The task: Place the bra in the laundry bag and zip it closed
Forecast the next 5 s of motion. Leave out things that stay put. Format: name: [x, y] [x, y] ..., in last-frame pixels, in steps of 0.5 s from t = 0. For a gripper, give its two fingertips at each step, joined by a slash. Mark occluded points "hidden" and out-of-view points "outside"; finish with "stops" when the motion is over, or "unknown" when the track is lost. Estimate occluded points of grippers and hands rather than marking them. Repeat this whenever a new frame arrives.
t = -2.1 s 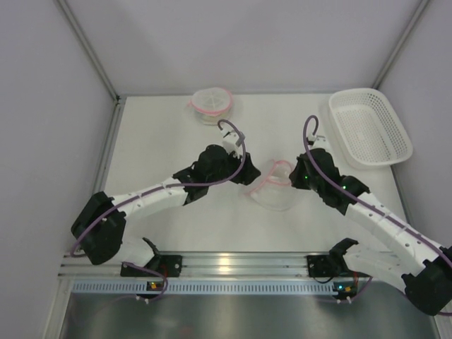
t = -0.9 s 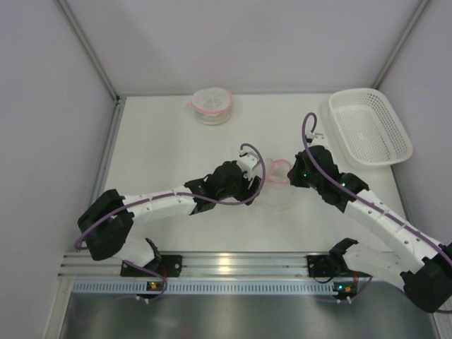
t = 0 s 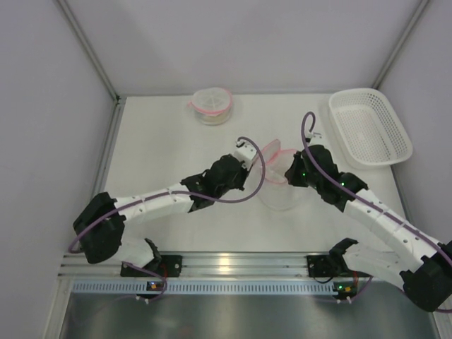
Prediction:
white mesh laundry bag with pink zipper: [275, 178] [260, 165] [256, 168] [258, 171] [260, 173] [263, 174] [265, 174] [267, 173] [265, 167] stops
robot's left gripper: [248, 171]/[248, 171] [227, 147]/[227, 147] [226, 147]/[226, 147] [229, 144]/[229, 144] [224, 134]/[224, 134] [230, 134]/[230, 134] [232, 132]/[232, 132] [253, 155]/[255, 157] [241, 166]/[258, 187] [230, 141]/[249, 153] [235, 146]/[255, 141]
robot's right gripper: [287, 173]/[287, 173] [275, 163]/[275, 163] [264, 169]/[265, 170] [276, 153]/[291, 152] [281, 153]/[294, 145] [268, 154]/[278, 145] [271, 153]/[272, 152] [275, 151]/[275, 151] [273, 141]/[273, 141] [267, 145]/[267, 145] [268, 146]/[268, 146]

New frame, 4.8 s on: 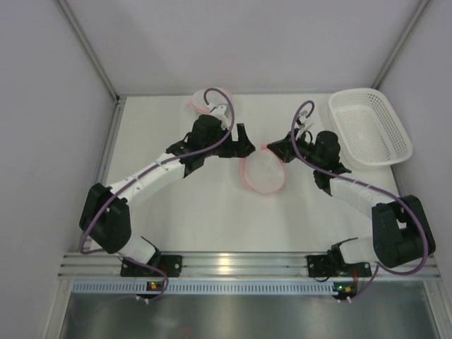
white mesh laundry bag with pink zipper: [263, 170] [263, 170] [263, 170] [261, 168] [261, 167] [263, 167] [262, 168] [258, 168] [246, 169] stops
robot's left gripper: [234, 148]/[255, 148] [238, 148]/[254, 139] [245, 149]/[255, 143] [250, 140]/[250, 140] [250, 140]/[250, 140] [252, 141]/[252, 141] [253, 141]/[253, 141] [247, 138]/[247, 138] stops
robot's right gripper: [268, 145]/[268, 145] [268, 146]/[268, 146] [267, 145]/[267, 145] [269, 146]/[270, 146] [275, 145]/[285, 144] [262, 147]/[272, 140] [252, 138]/[260, 126] [254, 148]/[257, 145] [255, 156]/[261, 152] [253, 141]/[262, 141] [251, 146]/[259, 147]

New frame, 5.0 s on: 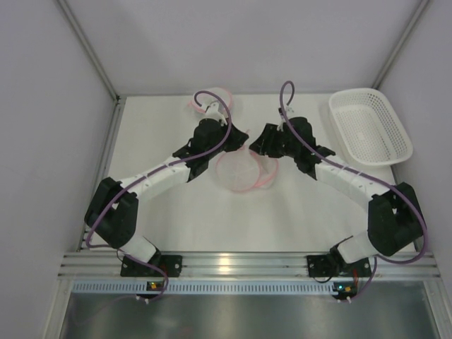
white mesh laundry bag with pink zipper: [246, 169] [246, 169] [248, 169] [244, 167] [240, 168] [238, 170] stops
robot's left gripper: [247, 136]/[247, 136] [247, 136]/[247, 136] [244, 136]/[244, 136] [233, 133]/[233, 133] [238, 138]/[238, 138] [236, 137]/[236, 137] stops
robot's right gripper: [250, 147]/[258, 148] [253, 149]/[253, 149] [261, 145]/[261, 145] [272, 144]/[272, 144] [245, 139]/[253, 138] [236, 145]/[241, 143] [234, 148]/[244, 147] [242, 138]/[253, 139] [246, 156]/[256, 158] [241, 151]/[250, 153] [239, 147]/[245, 149]

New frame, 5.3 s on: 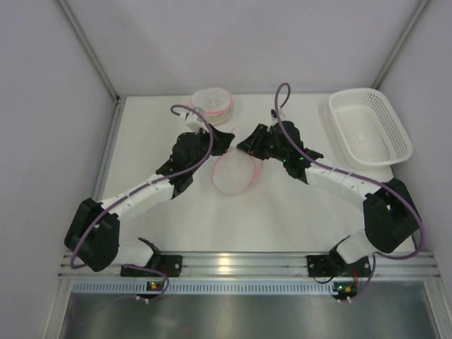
white mesh laundry bag with pink zipper: [236, 171] [234, 171] [236, 168] [240, 169] [246, 175] [253, 178] [256, 179] [252, 176] stops
robot's left gripper: [233, 135]/[233, 135] [231, 137]/[231, 137] [223, 135]/[223, 135] [219, 138]/[219, 138] [203, 145]/[219, 143] [233, 142]/[246, 158] [248, 162]/[256, 177] [253, 169]/[253, 169] [253, 173]/[253, 173] stops
robot's right gripper: [238, 146]/[242, 148] [238, 152]/[238, 152] [248, 147]/[248, 147] [261, 155]/[261, 155] [267, 157]/[267, 157] [262, 157]/[262, 157] [257, 153]/[257, 153] [256, 154]/[258, 154] [261, 150]/[272, 150] [253, 155]/[262, 152] [250, 159]/[257, 157]

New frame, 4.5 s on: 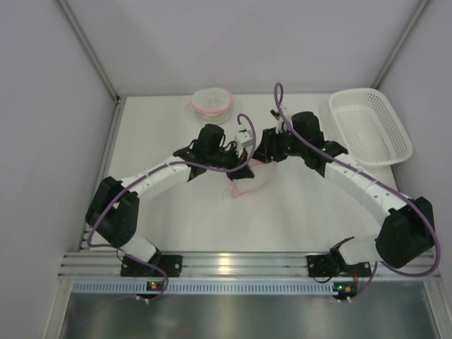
white mesh laundry bag with pink zipper: [252, 175] [251, 175] [251, 174] [251, 174] [247, 174] [245, 177] [244, 179] [243, 178] [241, 179] [239, 179] [237, 179]
robot's left gripper: [254, 176]/[254, 176] [254, 176]/[254, 176] [254, 177]/[254, 177] [253, 177]/[253, 177] [248, 180]/[248, 180] [247, 185]/[247, 186] [246, 188]/[246, 188] [243, 184]/[243, 184] [241, 177]/[241, 177] [241, 177]/[241, 177] [238, 181]/[238, 181]
robot's right gripper: [252, 156]/[261, 153] [250, 160]/[257, 157] [254, 157]/[254, 157] [259, 156]/[259, 156] [263, 152]/[265, 151] [252, 169]/[259, 155] [247, 177]/[250, 168] [248, 169]/[248, 169] [248, 165]/[248, 165] [248, 164]/[248, 163] [256, 151]/[260, 151]

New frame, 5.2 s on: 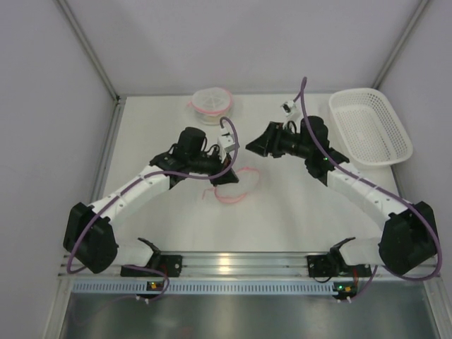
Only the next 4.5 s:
robot's right gripper: [247, 147]/[255, 146] [239, 165]/[250, 167] [240, 168]/[246, 171] [244, 169]/[244, 169] [250, 165]/[255, 165] [249, 163]/[258, 165] [245, 165]/[254, 169] [243, 165]/[251, 169] [243, 168]/[250, 171] [246, 170]/[247, 170]

